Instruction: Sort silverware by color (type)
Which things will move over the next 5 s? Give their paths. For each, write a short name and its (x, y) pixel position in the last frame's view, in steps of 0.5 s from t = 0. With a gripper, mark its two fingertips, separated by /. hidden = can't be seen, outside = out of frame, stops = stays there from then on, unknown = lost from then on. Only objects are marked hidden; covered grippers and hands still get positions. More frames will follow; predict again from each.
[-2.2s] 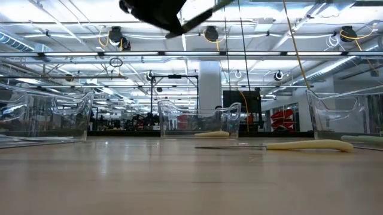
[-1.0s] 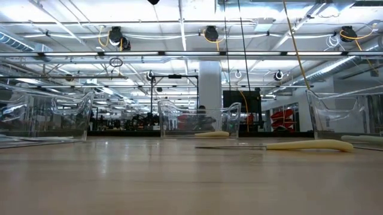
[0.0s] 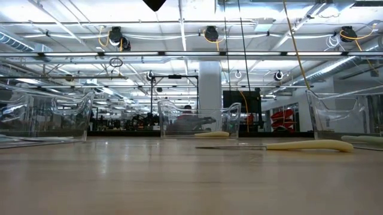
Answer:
pale green-handled knife: hidden hidden hidden hidden hidden (186, 0) (191, 0) (206, 1) (245, 2) (276, 2) (352, 14)
robot's left gripper: outside outside (165, 1)/(165, 1) (165, 2)/(165, 3) (164, 4)/(165, 5) (164, 7)/(164, 8) (165, 7)/(165, 8) (169, 6)/(174, 13) (159, 22)/(165, 34) (160, 28)/(166, 40) (160, 31)/(166, 41)
robot's right gripper: outside outside outside outside outside outside outside (224, 1)/outside outside (295, 2)/(293, 2) (351, 15)/(347, 16)

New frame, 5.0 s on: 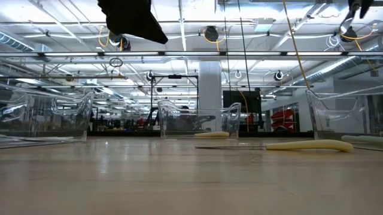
pale green-handled knife: (352, 14) (380, 39) (378, 41) hidden (371, 140) (369, 140) stops
robot's left gripper: (160, 31)/(166, 41) (161, 31)/(166, 40) (160, 31)/(166, 40) (161, 31)/(166, 40) (161, 31)/(167, 40) (168, 37)/(174, 44) (182, 45)/(186, 49) (196, 48)/(199, 48) (214, 88)/(215, 92) (204, 108)/(203, 113) (202, 111)/(199, 115)
robot's right gripper: (351, 15)/(347, 16) (373, 42)/(369, 43) (371, 40)/(367, 41) outside/(381, 61) outside/(382, 67) (369, 59)/(355, 59) (305, 35)/(298, 38) (287, 70)/(282, 70) (279, 82)/(276, 82) (297, 136)/(289, 129) (312, 157)/(301, 149)

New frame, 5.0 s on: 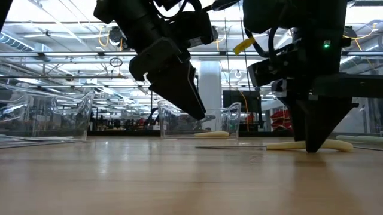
yellow-handled knife: (281, 146) (280, 147) (280, 119) (266, 107) (236, 85) (217, 81) (216, 103) (215, 125) (213, 137) (211, 135) (209, 134)
robot's left gripper: (202, 111)/(199, 115) (199, 114)/(196, 118) (182, 102)/(180, 103) (161, 77)/(156, 77) (152, 65)/(146, 66) (135, 42)/(133, 49) (136, 42)/(134, 50) (136, 45)/(134, 52) (137, 44)/(136, 52) (143, 46)/(141, 52) (143, 48)/(142, 55)
robot's right gripper: (312, 157)/(301, 149) (304, 151)/(300, 148) (297, 121)/(294, 119) (283, 110)/(280, 108) (248, 86)/(246, 84) (231, 77)/(230, 75) (221, 90)/(221, 90) (241, 123)/(240, 122) (239, 134)/(236, 129) (246, 139)/(244, 137) (242, 137)/(241, 137)

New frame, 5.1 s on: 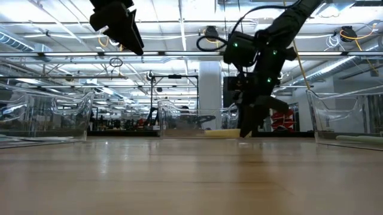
yellow-handled knife: (209, 133) (201, 107) (192, 80) (193, 77) (193, 92) (201, 110) (201, 122) (201, 133) stops
robot's left gripper: (143, 48)/(142, 55) (148, 47)/(145, 53) (126, 29)/(125, 28) (135, 39)/(135, 40) (137, 41)/(137, 42) (135, 44)/(135, 44) (135, 44)/(135, 44) (135, 44)/(135, 44) (135, 44)/(135, 44) (141, 28)/(137, 25) (120, 13)/(118, 12)
robot's right gripper: (238, 134)/(237, 134) (229, 114)/(227, 113) (216, 85)/(215, 84) (215, 77)/(215, 76) (213, 97)/(213, 96) (221, 108)/(220, 107) (220, 108)/(220, 107) (218, 105)/(217, 102) (222, 55)/(220, 57) (247, 26)/(246, 27) (270, 42)/(269, 42)

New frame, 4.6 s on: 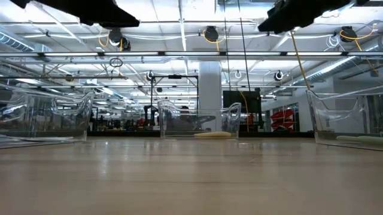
robot's left gripper: (140, 23)/(136, 20) (114, 11)/(113, 10) (98, 18)/(97, 18) (99, 31)/(98, 31) (99, 45)/(98, 44) (100, 53)/(99, 53) (101, 61)/(100, 61) (90, 52)/(90, 52) (94, 53)/(93, 53) stops
robot's right gripper: (254, 25)/(253, 25) (272, 47)/(272, 47) (285, 36)/(284, 37) (288, 47)/(288, 47) (286, 50)/(286, 50) (285, 63)/(285, 63) (287, 64)/(287, 64) (295, 63)/(295, 63) (296, 57)/(296, 57) (299, 48)/(298, 49) (299, 50)/(299, 50)

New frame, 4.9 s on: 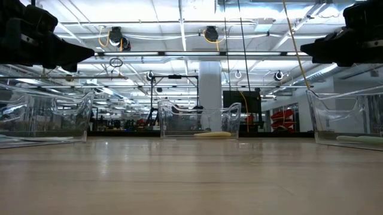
robot's left gripper: (94, 53)/(93, 52) (95, 52)/(94, 52) (95, 54)/(94, 53) (93, 53)/(92, 52) (92, 45)/(91, 44) (92, 51)/(91, 51) stops
robot's right gripper: (300, 53)/(300, 53) (295, 59)/(295, 59) stops

